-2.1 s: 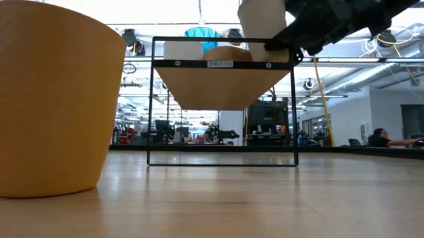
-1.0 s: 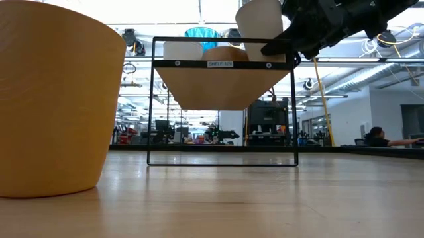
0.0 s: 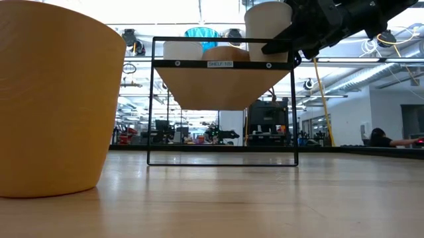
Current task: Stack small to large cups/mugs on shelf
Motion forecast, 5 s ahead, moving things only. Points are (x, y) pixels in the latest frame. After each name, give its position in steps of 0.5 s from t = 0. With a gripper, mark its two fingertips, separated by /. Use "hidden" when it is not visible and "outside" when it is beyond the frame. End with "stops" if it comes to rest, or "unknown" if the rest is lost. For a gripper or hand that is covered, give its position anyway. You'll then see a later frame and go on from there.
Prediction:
white paper cup: (268, 35) (268, 35) (268, 35) (268, 35) (268, 35) (268, 35) (268, 35) (267, 35) (259, 35) (255, 36) (255, 36)
right gripper: (262, 50)/(272, 65) (265, 50)/(275, 66) (274, 48)/(281, 67) (290, 52)/(289, 68) (295, 47)/(290, 70) (302, 56)/(299, 74) (293, 61)/(318, 72) (288, 59)/(313, 74) (279, 54)/(305, 71) (276, 56)/(304, 75) (313, 51)/(333, 67)

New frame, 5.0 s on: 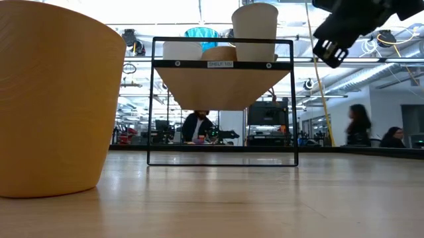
tall orange cup: (48, 98) (48, 98) (48, 98) (48, 98) (48, 98) (48, 98) (61, 98) (48, 93) (126, 61) (170, 15) hidden
left gripper: outside outside (10, 13)/(36, 19) (17, 26)/(48, 29) (26, 43)/(64, 41) (40, 56)/(86, 53) (63, 56)/(93, 53) (60, 43)/(79, 43) (107, 13)/(126, 17) outside outside
right gripper: (313, 51)/(333, 67) (331, 61)/(355, 74) (339, 64)/(366, 77) (342, 60)/(369, 73) (343, 54)/(371, 68) (344, 52)/(372, 65) (344, 53)/(372, 65) (344, 52)/(372, 65) (341, 52)/(367, 65) (336, 48)/(360, 64) (333, 46)/(356, 63)

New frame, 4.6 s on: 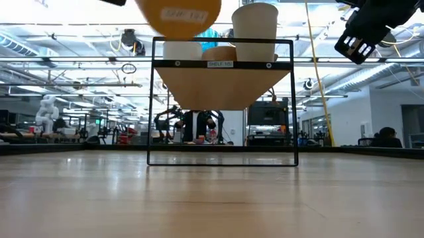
tall orange cup: (178, 5) hidden hidden (182, 2) (179, 8) (178, 19) (180, 27) (183, 31) (187, 32) (194, 32) (194, 32)
left gripper: outside outside outside outside outside (171, 5)/(172, 11) (173, 12)/(173, 18) (177, 16)/(176, 22) (181, 17)/(180, 23) (183, 13)/(181, 22) (179, 5)/(176, 15)
right gripper: (335, 48)/(358, 63) (332, 46)/(355, 63) (331, 45)/(354, 62) (329, 43)/(351, 59) (328, 41)/(349, 58) (323, 37)/(346, 59) (320, 34)/(344, 60) (320, 38)/(345, 64) (321, 45)/(347, 71) (318, 39)/(345, 68) (319, 40)/(345, 69)

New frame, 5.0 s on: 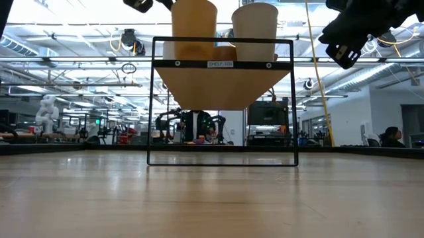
left gripper: (179, 5)/(176, 15) outside outside outside outside outside (113, 12)/(103, 54) (105, 29)/(102, 65) (107, 37)/(102, 69) (113, 48)/(101, 77) (113, 46)/(99, 76)
right gripper: (319, 40)/(345, 69) (317, 27)/(335, 52) (315, 14)/(325, 35) (323, 2)/(327, 12) (330, 10)/(337, 27) (328, 16)/(338, 45) (323, 26)/(337, 64) (319, 48)/(337, 80) (315, 68)/(337, 90) (313, 73)/(336, 90) (314, 68)/(337, 85)

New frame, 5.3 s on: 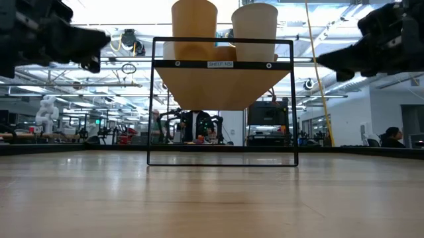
left gripper: (111, 39)/(98, 71) (89, 5)/(88, 47) (91, 10)/(88, 53) (95, 26)/(87, 64) (99, 49)/(85, 78) (107, 58)/(84, 82) (107, 60)/(82, 83) (108, 59)/(78, 85) (107, 56)/(80, 82) stops
right gripper: (316, 60)/(338, 81) (327, 30)/(345, 64) (328, 34)/(347, 66) (328, 49)/(348, 75) (327, 59)/(348, 81) stops

